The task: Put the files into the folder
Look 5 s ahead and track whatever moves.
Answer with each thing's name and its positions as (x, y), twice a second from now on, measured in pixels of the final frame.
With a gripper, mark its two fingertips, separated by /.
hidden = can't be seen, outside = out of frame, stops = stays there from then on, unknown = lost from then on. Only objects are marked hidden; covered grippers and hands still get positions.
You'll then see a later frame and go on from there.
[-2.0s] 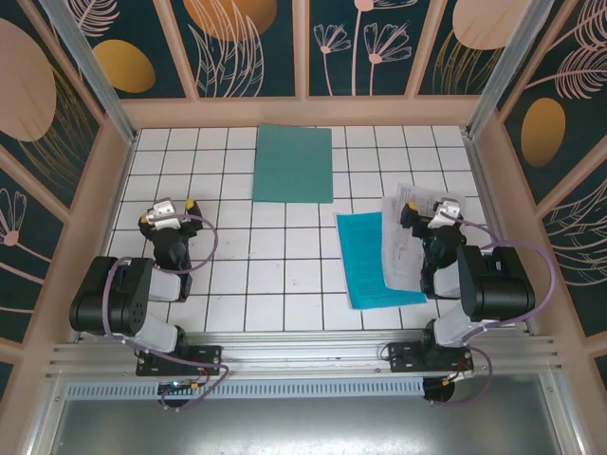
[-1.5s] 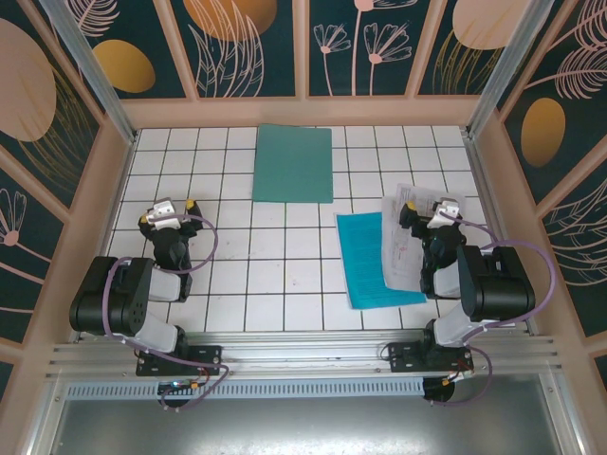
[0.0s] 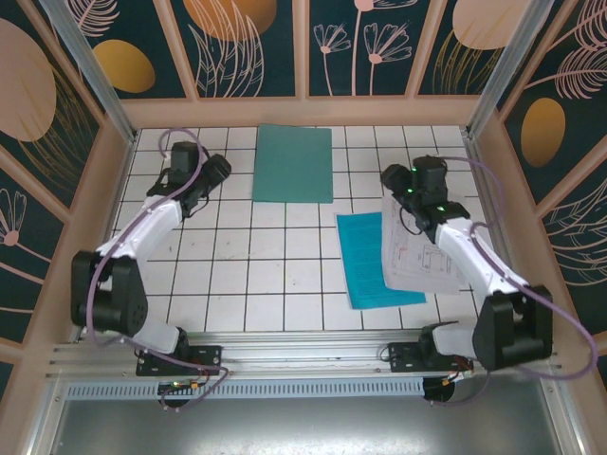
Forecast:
green folder: (293, 164) (293, 164) (293, 164) (293, 165) (291, 173) (285, 193) (281, 212) (280, 220) stops
robot's left gripper: (205, 178)/(222, 164) (244, 178)/(258, 170) (249, 177)/(261, 170) (253, 176)/(258, 174) (242, 196)/(243, 195) (237, 227)/(239, 226) (232, 240)/(238, 236) (259, 246)/(274, 237) (260, 261)/(275, 248) (260, 273)/(275, 254) (266, 263)/(274, 246)
robot's right gripper: (389, 174)/(402, 188) (327, 182)/(336, 189) (317, 173)/(323, 178) (317, 177)/(323, 182) (310, 193)/(316, 198) (303, 216)/(310, 220) (297, 239)/(306, 243) (305, 233)/(315, 237) (311, 238)/(321, 242) stops

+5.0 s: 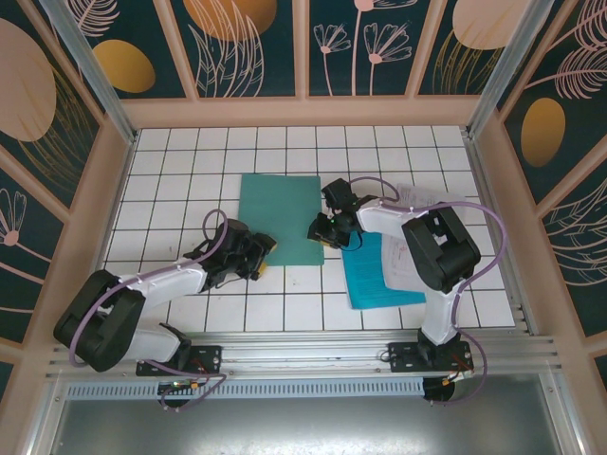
green folder: (280, 220) (280, 220) (282, 217) (286, 212) (285, 211) (283, 211) (280, 212) (279, 210) stops
robot's left gripper: (266, 263)/(274, 246) (263, 269)/(272, 249) (267, 263)/(274, 247) (274, 252)/(278, 241) (276, 248)/(276, 247) (278, 248)/(278, 247) (277, 253)/(278, 251) (280, 226)/(295, 217) (295, 230)/(318, 241) (297, 228)/(298, 229) (289, 224)/(290, 224)
robot's right gripper: (312, 239)/(322, 243) (312, 239)/(322, 243) (312, 239)/(322, 243) (311, 237)/(321, 242) (311, 235)/(320, 240) (312, 231)/(319, 236) (316, 227)/(316, 227) (315, 223)/(316, 223) (311, 210)/(311, 211) (310, 210)/(311, 211) (317, 185)/(326, 196)

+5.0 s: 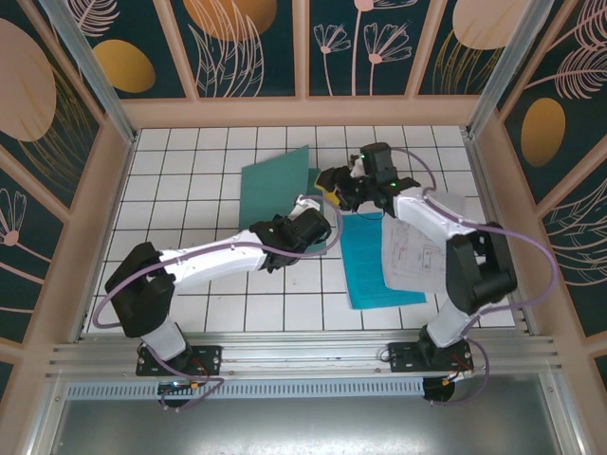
green folder: (281, 206) (281, 206) (275, 210) (253, 215) (243, 220) (243, 221) (246, 218) (249, 226) (255, 237) (265, 239) (278, 238)
white sheet with black diagrams: (429, 239) (429, 239) (429, 239) (429, 239) (429, 239) (429, 239) (429, 239) (429, 239) (429, 239) (427, 238) (416, 235)
white sheet with red-marked diagrams: (420, 244) (420, 244) (420, 244) (420, 244) (420, 244) (420, 244) (420, 244) (420, 244) (420, 244) (418, 243) (408, 240)
robot's left gripper: (289, 224)/(290, 225) (282, 223)/(283, 224) (251, 219)/(251, 219) (170, 247)/(191, 229) (188, 202)/(208, 187) (238, 222)/(255, 218) (243, 224)/(257, 222) (252, 234)/(260, 233) (258, 243)/(266, 242) (266, 245)/(273, 245) (274, 247)/(282, 246)
robot's right gripper: (316, 186)/(325, 197) (306, 216)/(308, 218) (310, 228)/(311, 228) (310, 229)/(311, 229) (310, 229)/(310, 229) (309, 230)/(310, 230) (309, 231)/(310, 231) (313, 241)/(314, 241) (354, 220)/(362, 228) (442, 245)/(449, 260) (439, 253)/(446, 270)

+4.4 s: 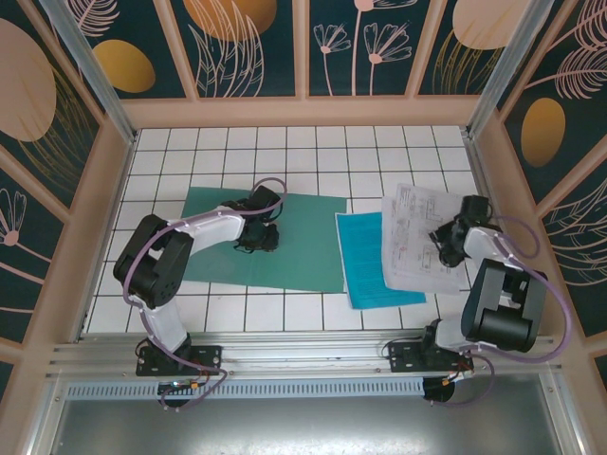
green folder: (263, 239) (275, 238) (288, 237) (296, 237) stops
white sheet with black diagrams: (429, 239) (418, 236) (408, 232) (400, 231) (392, 227) (384, 224) (380, 223) (380, 223) (379, 216) (378, 204) (376, 193)
white sheet with red-marked diagrams: (420, 244) (410, 240) (400, 237) (392, 237) (382, 235) (374, 230) stops
robot's left gripper: (264, 244)/(271, 244) (271, 247)/(279, 246) (292, 243)/(299, 242) (300, 242)/(306, 240) (301, 242)/(307, 241) (302, 240)/(311, 238) (327, 212)/(338, 209) (342, 222)/(352, 220) (342, 228)/(351, 226) (349, 229)/(350, 229) (363, 205)/(363, 204)
robot's right gripper: (434, 240)/(440, 253) (440, 254)/(448, 272) (421, 241)/(427, 258) (411, 249)/(421, 268) (387, 264)/(399, 283) (377, 254)/(389, 272) (392, 243)/(399, 253) (400, 239)/(406, 247) (400, 239)/(406, 247) (399, 237)/(405, 246) (410, 209)/(421, 224)

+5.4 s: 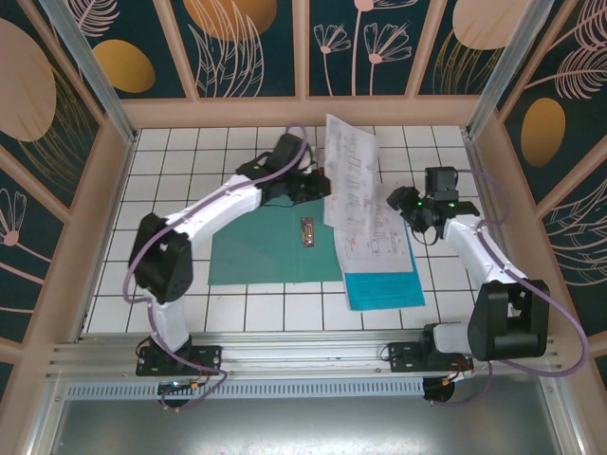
white sheet with black diagrams: (350, 177) (295, 222) (286, 224) (286, 223) (286, 222) (286, 222) (288, 221) (289, 221) (295, 201) (300, 181) (295, 194)
robot's left gripper: (330, 191)/(330, 191) (267, 230)/(268, 230) (255, 237)/(256, 237) (255, 238)/(256, 238) (256, 237)/(257, 237) (260, 234)/(261, 234) (262, 234)/(262, 234) (262, 234)/(262, 234) (251, 233)/(271, 228) (216, 247)/(239, 223) (211, 268)/(229, 240)
robot's right gripper: (392, 201)/(405, 215) (330, 209)/(344, 218) (308, 216)/(322, 223) (302, 223)/(315, 230) (299, 219)/(307, 224) (294, 225)/(302, 229) (300, 230)/(307, 233) (304, 231)/(307, 233) (313, 226)/(313, 226) (314, 197)/(315, 197) (309, 216)/(310, 216)

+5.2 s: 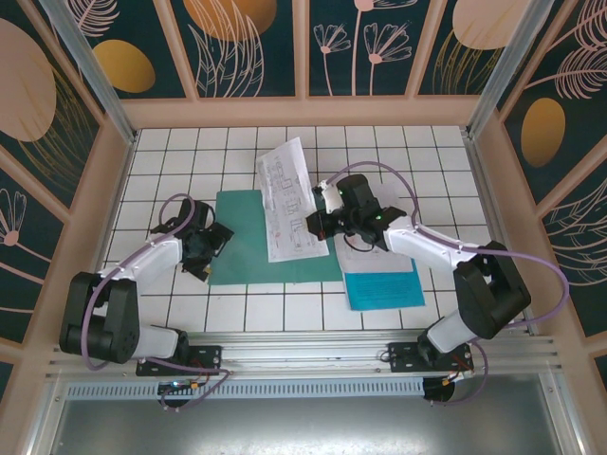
white sheet with black diagrams: (291, 202) (291, 212) (286, 220) (277, 223) (268, 226) (261, 228) (257, 229) (252, 233) stops
robot's right gripper: (307, 223)/(307, 223) (307, 230)/(307, 230) (301, 236)/(302, 236) (292, 240)/(292, 240) (285, 240)/(285, 240) (280, 243)/(281, 243) (277, 244)/(278, 244) (273, 248)/(273, 249) (269, 248)/(270, 248) (270, 250)/(270, 250) (269, 230)/(280, 235)

